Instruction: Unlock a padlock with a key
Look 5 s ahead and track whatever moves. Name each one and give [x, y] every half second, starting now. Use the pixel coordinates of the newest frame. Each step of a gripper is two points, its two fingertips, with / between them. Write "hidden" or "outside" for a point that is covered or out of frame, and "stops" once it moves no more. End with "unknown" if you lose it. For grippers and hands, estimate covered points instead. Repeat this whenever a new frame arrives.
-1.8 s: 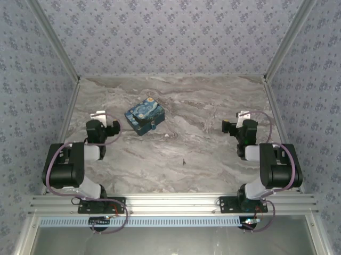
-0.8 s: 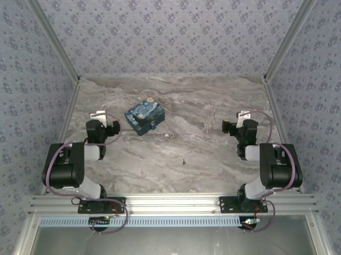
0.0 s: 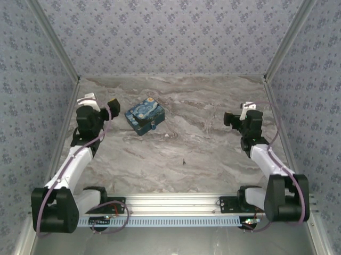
small metal key: [184, 162] [184, 162] hidden hidden hidden hidden hidden [201, 125] [202, 124] stops
robot's left gripper: [97, 104]/[114, 99] [139, 117]/[154, 112] [145, 115]/[159, 109] [144, 115]/[159, 109] [143, 114]/[158, 109] [142, 114]/[157, 108] [161, 104]/[173, 102] [193, 112]/[201, 113] [201, 117]/[206, 117] [204, 118]/[206, 118] [205, 118]/[207, 118]
robot's right gripper: [230, 113]/[249, 115] [201, 140]/[216, 141] [180, 158]/[191, 157] [183, 163]/[190, 161] [186, 163]/[190, 162] [187, 162]/[188, 162] [196, 141]/[196, 141] [203, 127]/[203, 127] stops

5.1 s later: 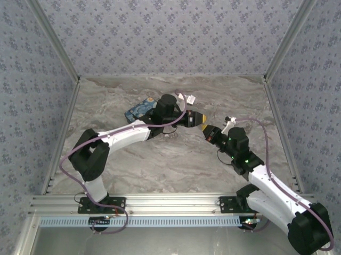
small metal key: [203, 123] [204, 123] [204, 123] [202, 119] [199, 115] [198, 113] [197, 112] [198, 111] [197, 112] [197, 112] [197, 117]
robot's left gripper: [205, 118]/[207, 118] [203, 117]/[208, 118] [203, 117]/[208, 118] [206, 119]/[206, 119] [199, 112]/[199, 112] [196, 110]/[196, 110] [198, 109]/[198, 109] [198, 108]/[198, 108] [198, 108]/[198, 108] [198, 107]/[198, 107] [187, 103]/[193, 104]
robot's right gripper: [205, 126]/[205, 126] [205, 126]/[205, 126] [205, 126]/[205, 126] [205, 124]/[205, 124] [204, 122]/[208, 124] [202, 115]/[204, 115] [196, 116]/[198, 115] [196, 115]/[198, 115] [196, 113]/[198, 112] [196, 113]/[197, 113] [198, 117]/[198, 117]

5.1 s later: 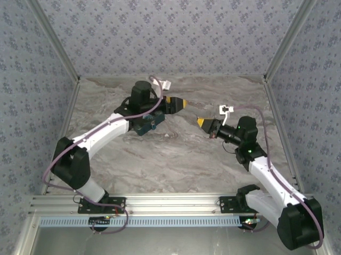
blue starry-night box: [145, 116] [145, 116] [145, 116] [148, 117] [160, 120] [174, 126] [185, 123] stops
small blue padlock: [153, 126] [153, 126] [154, 127] [155, 128] [158, 134] [164, 137] [177, 134] [177, 134] [177, 134] [177, 134] hidden
small metal key: [197, 117] [200, 126] [201, 129] [202, 129] [209, 131] [222, 133] [223, 135] [220, 138] [205, 131] [191, 124] [189, 123]
robot's left gripper: [178, 101]/[186, 102] [155, 102]/[171, 104] [150, 104]/[167, 107] [156, 107]/[172, 110] [169, 116]/[185, 121] [183, 124]/[198, 129] [195, 120]/[209, 125] [174, 114]/[189, 119] [158, 131]/[173, 137] [163, 128]/[175, 131] [168, 129]/[178, 132]
robot's right gripper: [199, 120]/[199, 120] [203, 132]/[203, 132] [203, 132]/[203, 132] [204, 132]/[204, 132] [213, 133]/[213, 133] [224, 137]/[224, 137] [224, 139]/[225, 139] [221, 142]/[221, 142] [207, 141]/[207, 141] [193, 126]/[193, 126] [187, 121]/[187, 121]

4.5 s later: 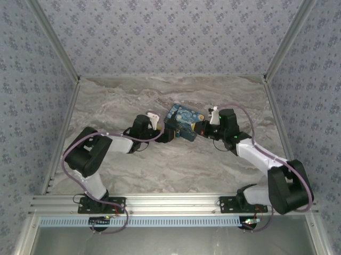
small metal key: [191, 124] [189, 123] [186, 123] [184, 122] [184, 122] [184, 122] [184, 121] [184, 121] [188, 117] [188, 123] [187, 124]
robot's left gripper: [163, 128]/[175, 131] [168, 129]/[178, 132] [173, 132]/[183, 137] [176, 131]/[185, 136] [179, 133]/[186, 137] [179, 132]/[186, 134] [181, 132]/[186, 133] [181, 132]/[185, 133] [181, 131]/[185, 131] stops
robot's right gripper: [193, 126]/[193, 126] [187, 121]/[187, 121] [186, 124]/[186, 124] [186, 124]/[186, 124] [186, 123]/[186, 124] [186, 123]/[186, 123] [186, 123]/[186, 123] [186, 123]/[186, 123] [191, 118]/[191, 118] [190, 124]/[191, 124] [189, 125]/[190, 125]

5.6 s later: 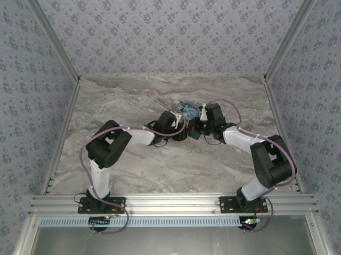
small metal key: [186, 124] [186, 124] [186, 124] [192, 118] [190, 120] [190, 121] [191, 121] [192, 121] stops
robot's left gripper: [182, 131]/[188, 133] [181, 131]/[187, 132] [181, 130]/[186, 130] [180, 129]/[185, 129] [180, 129]/[185, 129] [180, 128]/[186, 129] [182, 128]/[186, 128] [183, 128]/[187, 129] [182, 127]/[188, 128] [179, 125]/[186, 127] [182, 123]/[189, 125]
robot's right gripper: [189, 125]/[189, 125] [188, 125]/[188, 125] [189, 125]/[189, 125] [194, 119]/[194, 119] [193, 121]/[193, 121] [192, 121]/[192, 121] [192, 121]/[192, 122] [194, 120]/[194, 120] [195, 121]/[195, 121] stops

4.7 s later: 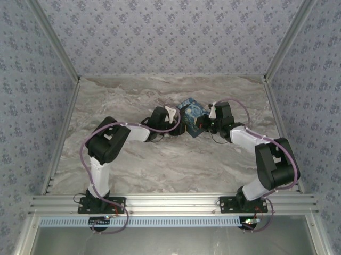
small metal key: [194, 122] [193, 122] [193, 122] [193, 122] [194, 122] [195, 124] [201, 130] [201, 135] [200, 139] [198, 137] [197, 135]
robot's left gripper: [179, 125]/[187, 126] [183, 124]/[189, 126] [187, 127]/[191, 128] [187, 127]/[192, 128] [188, 126]/[192, 127] [189, 126]/[192, 126] [190, 128]/[193, 127] [192, 130]/[194, 130] stops
robot's right gripper: [197, 122]/[197, 122] [197, 123]/[197, 123] [197, 123]/[197, 123] [197, 123]/[197, 123] [196, 123]/[197, 123] [197, 121]/[197, 121] [204, 135]/[204, 135] [203, 142]/[203, 142] [201, 141]/[201, 141] [200, 140]/[200, 140] [199, 137]/[199, 137]

